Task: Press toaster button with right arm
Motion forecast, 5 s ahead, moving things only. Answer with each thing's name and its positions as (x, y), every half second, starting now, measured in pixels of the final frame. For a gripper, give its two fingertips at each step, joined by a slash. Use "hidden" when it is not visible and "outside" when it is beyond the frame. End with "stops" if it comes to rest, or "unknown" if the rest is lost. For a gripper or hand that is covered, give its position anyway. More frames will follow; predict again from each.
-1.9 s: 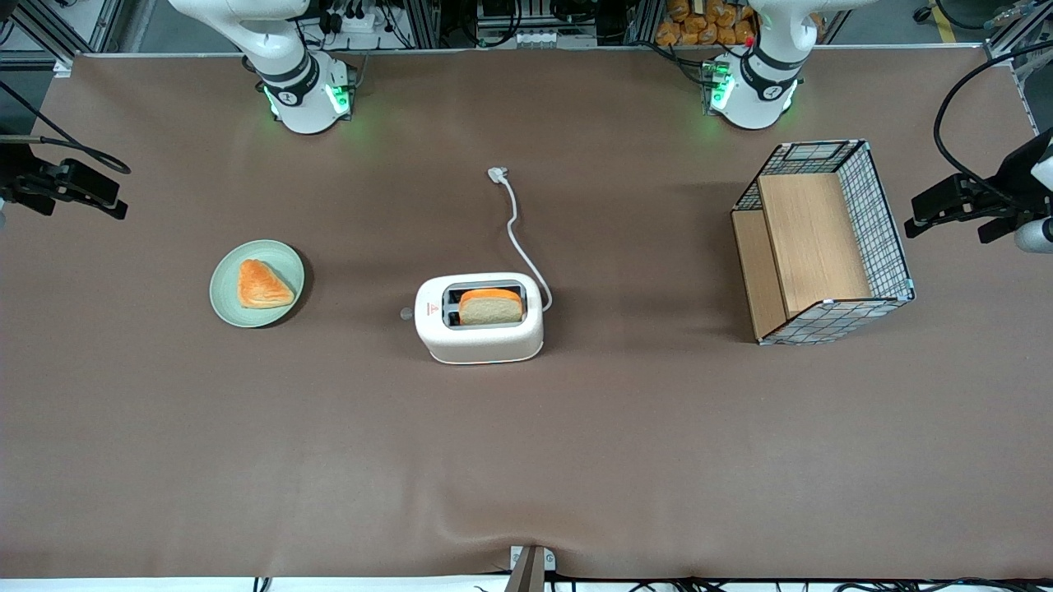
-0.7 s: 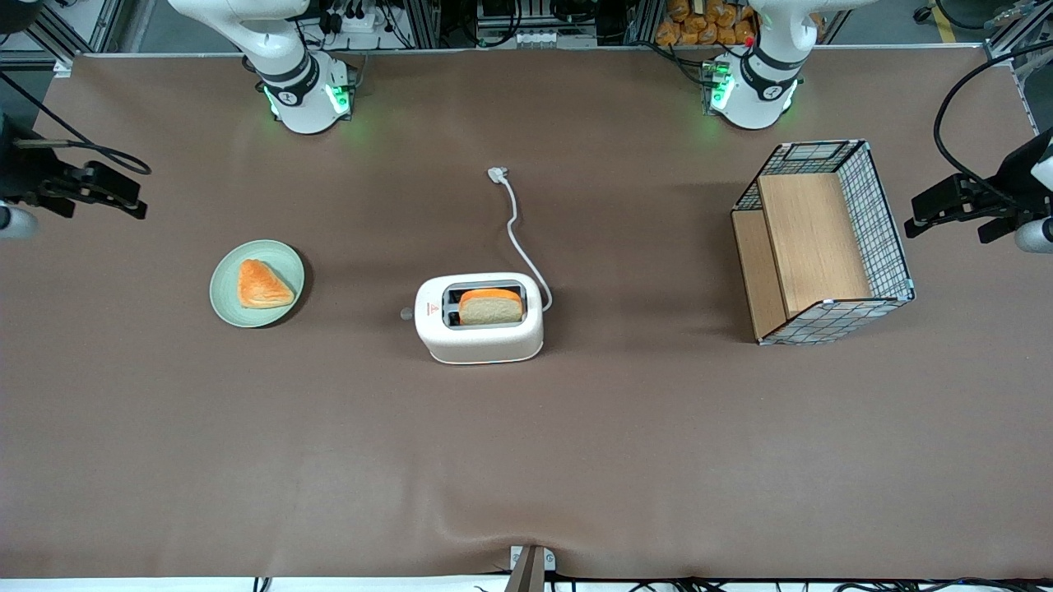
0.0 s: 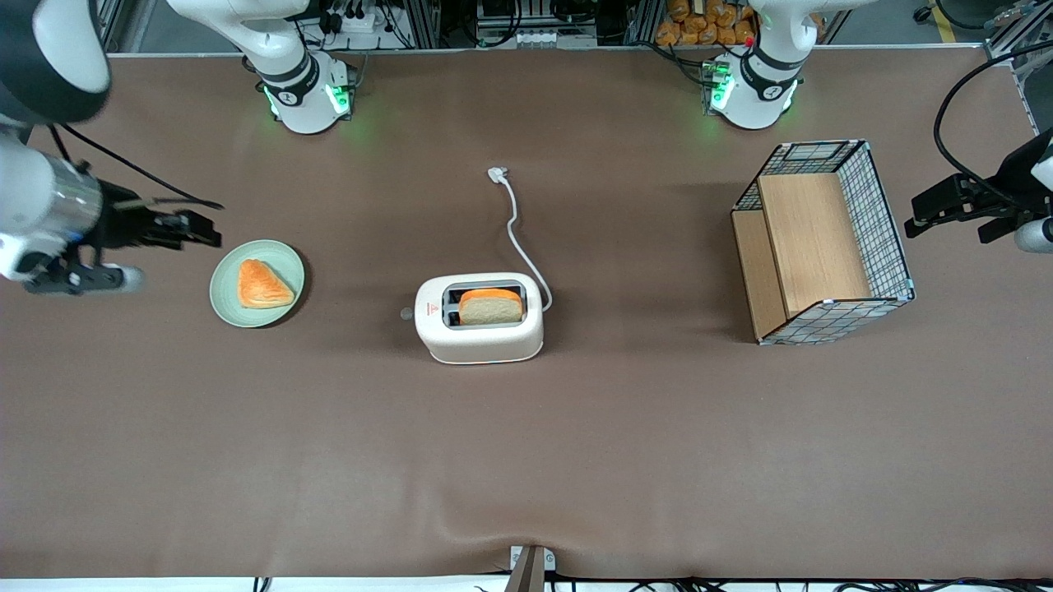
gripper: (181, 244)/(219, 241) (270, 278)/(271, 278) (347, 299)/(347, 299) (375, 301)/(375, 301) (389, 307)/(389, 307) (394, 310)/(394, 310) (399, 310)/(400, 310) (404, 313)/(404, 313) (407, 315)/(408, 315) stops

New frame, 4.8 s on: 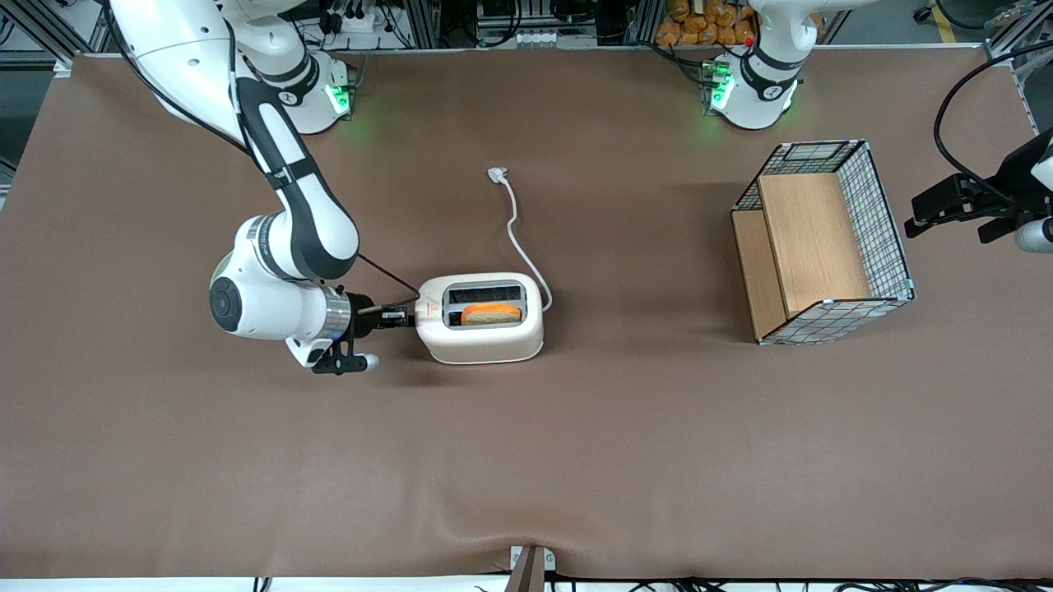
gripper: (412, 321)/(412, 321) (413, 323)/(413, 323) (413, 323)/(414, 323) (413, 323)/(414, 323) (413, 323)/(414, 323) (413, 323)/(413, 323) (385, 326)/(394, 325) (341, 339)/(379, 330) (283, 353)/(328, 340) (221, 354)/(269, 342) (157, 319)/(215, 307)

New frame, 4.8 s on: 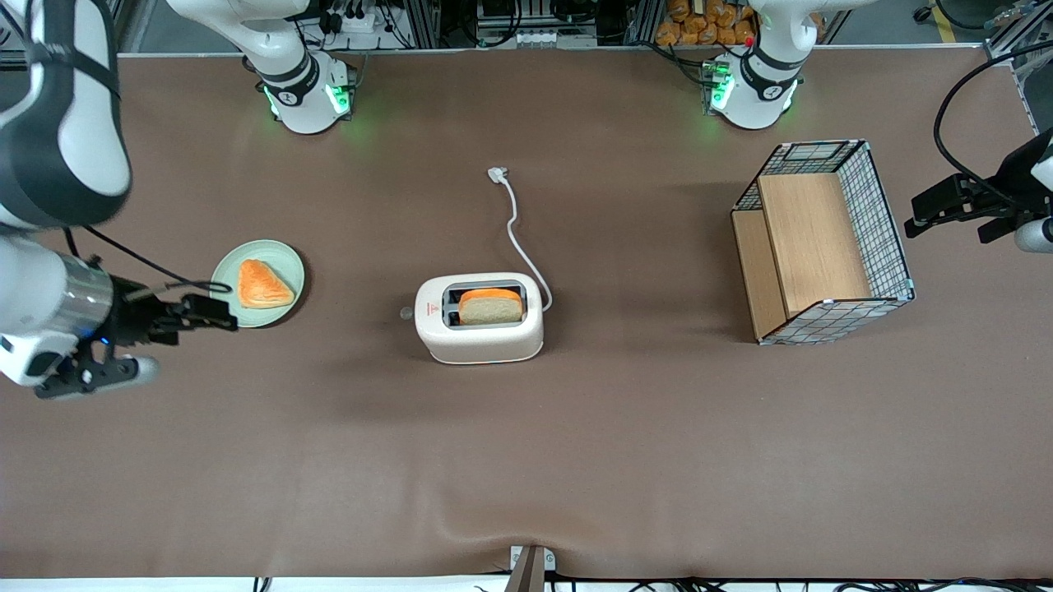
gripper: (178, 338)/(233, 325) (129, 281)/(192, 273) (89, 219)/(156, 219) (73, 189)/(139, 192) (74, 188)/(140, 189) (69, 190)/(136, 190) (62, 201)/(129, 199) stops

